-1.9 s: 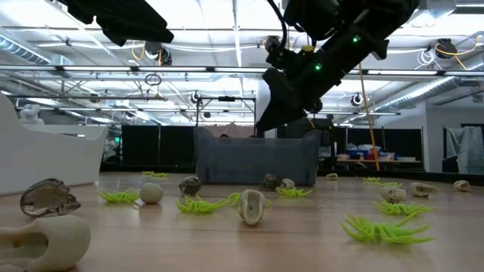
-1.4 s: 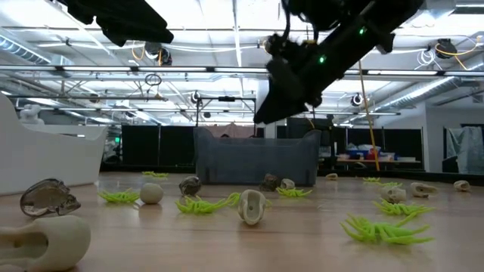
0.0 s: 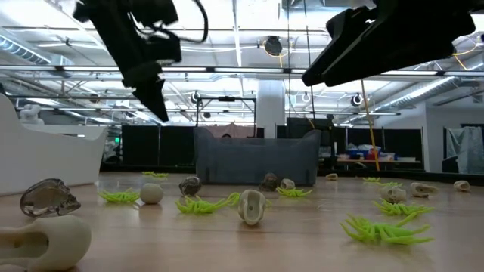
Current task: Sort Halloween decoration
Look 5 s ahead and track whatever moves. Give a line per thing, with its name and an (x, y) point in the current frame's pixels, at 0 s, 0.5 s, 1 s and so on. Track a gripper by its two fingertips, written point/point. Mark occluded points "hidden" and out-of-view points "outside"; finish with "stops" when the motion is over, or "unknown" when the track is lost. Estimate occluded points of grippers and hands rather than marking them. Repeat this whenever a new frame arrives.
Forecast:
green toy spider: (160, 175) (160, 175) (160, 175) (160, 175) (160, 175) (161, 167) (171, 120) (186, 64) (188, 29) (206, 21) (226, 21)
robot's left gripper: (165, 118)/(166, 120) (157, 146)/(161, 149) (159, 166)/(162, 171) (158, 169)/(163, 174) (157, 174)/(161, 177) (154, 172)/(154, 172) (168, 109)/(168, 109) (178, 61)/(178, 61) (176, 30)/(176, 30) (191, 26)/(191, 26) (212, 30)/(212, 30)
robot's right gripper: (325, 81)/(308, 82) (326, 83)/(310, 85) (329, 90)/(313, 90) (330, 91)/(313, 91) (330, 91)/(313, 91) (330, 92)/(314, 92) (330, 90)/(314, 92) (323, 80)/(308, 83) (266, 50)/(257, 57) (241, 35)/(228, 58) (238, 16)/(224, 37)

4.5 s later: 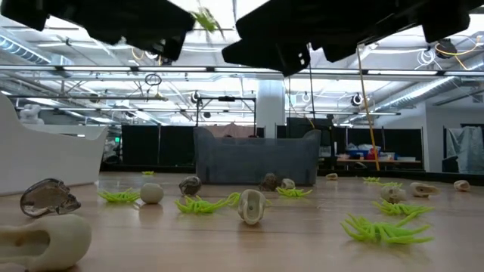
green toy spider: (206, 21) (226, 21) (225, 16) (228, 19) (243, 27) (276, 5) (288, 6) (285, 6) (283, 7) (279, 9) (312, 48)
robot's left gripper: (191, 26)/(191, 26) (212, 30)/(212, 30) (212, 31)/(212, 31) (214, 33)/(213, 31) (203, 50)/(192, 32) (219, 58)/(213, 45) (222, 59)/(218, 46) stops
robot's right gripper: (241, 35)/(228, 58) (238, 16)/(224, 37) (229, 25)/(225, 32) (230, 44)/(229, 45) (240, 40)/(240, 40) (274, 14)/(274, 14) (282, 24)/(282, 24) (282, 23)/(282, 23) (283, 22)/(282, 23) (283, 22)/(283, 23) (319, 59)/(319, 59)

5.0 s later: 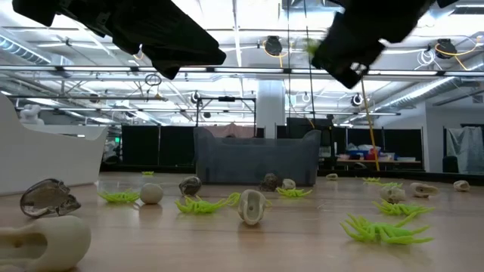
robot's left gripper: (222, 59)/(217, 47) (223, 60)/(217, 49) (223, 61)/(217, 49) (222, 62)/(218, 50) (221, 64)/(216, 52) (189, 43)/(178, 28) (202, 48)/(193, 36) (207, 107)/(203, 103) (211, 148)/(210, 149) (195, 165)/(194, 170) (195, 175)/(196, 180)
robot's right gripper: (319, 59)/(319, 59) outside outside outside outside outside (409, 14)/(394, 19) (359, 75)/(348, 73) (353, 86)/(342, 83) stops

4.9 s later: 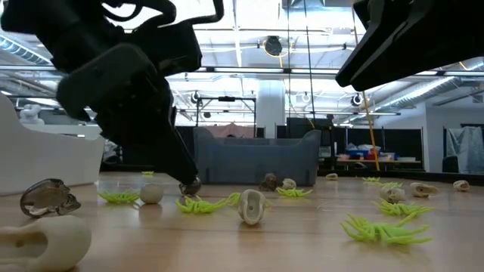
dark translucent skull: (190, 186) (191, 185) (221, 185) (230, 186) (235, 187) (236, 185) (237, 178) (239, 170) (247, 53) (243, 39) (243, 31)
robot's left gripper: (194, 173)/(194, 179) (193, 186)/(192, 191) (199, 198)/(199, 200) (212, 186)/(212, 187) (215, 173)/(215, 174) (235, 185)/(237, 193) (241, 198)/(243, 204) (247, 171)/(246, 173) (253, 54)/(250, 61) (255, 29)/(251, 40) (255, 29)/(252, 36)

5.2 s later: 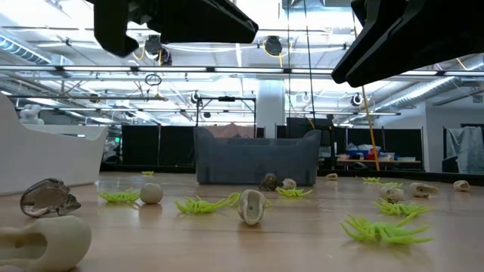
dark translucent skull: (244, 30) (244, 32) (246, 34) (252, 48) (250, 95) hidden hidden hidden hidden hidden hidden
small beige skull: (393, 194) (393, 194) (393, 194) (393, 194) (393, 194) (393, 194) (393, 194) (393, 194) (391, 193) (368, 194) (279, 196)
robot's left gripper: (254, 30)/(253, 35) (253, 34)/(254, 31) (253, 38)/(257, 31) (257, 63)/(260, 58) (253, 104)/(256, 101) (249, 108)/(257, 102) (244, 83)/(250, 71) (226, 53)/(230, 34) (230, 42)/(236, 19) stops
robot's right gripper: (348, 82)/(337, 80) (345, 82)/(335, 80) (344, 82)/(334, 79) (344, 82)/(334, 80) (342, 94)/(333, 91) (338, 109)/(329, 104) (362, 137)/(351, 134) (398, 182)/(379, 173) (399, 201)/(384, 189) (398, 204)/(392, 199) (366, 187)/(362, 185)

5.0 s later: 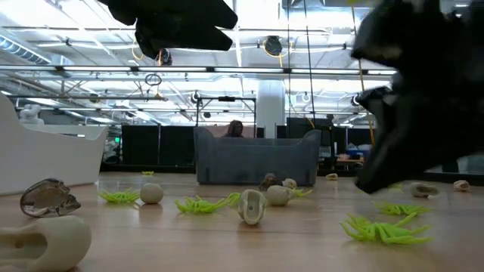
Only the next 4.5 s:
small beige skull: (279, 196) (278, 196) (259, 195) (256, 195) (252, 195) (261, 195) (275, 194) (271, 195) (268, 195) (275, 182)
green toy spider: (247, 201) (247, 201) (235, 200) (234, 200) (230, 200) (240, 200) (240, 200) (240, 200) (240, 200) (253, 193)
robot's left gripper: (230, 44)/(235, 23) (231, 54)/(236, 35) (231, 55)/(236, 35) (230, 55)/(236, 36) stops
robot's right gripper: (366, 187)/(362, 185) (304, 200)/(291, 185) (268, 175)/(262, 164) (255, 217)/(248, 201) (260, 223)/(254, 210) (273, 209)/(266, 198) (287, 203)/(276, 189) (283, 198)/(272, 190) (271, 211)/(266, 206) (276, 181)/(274, 180)

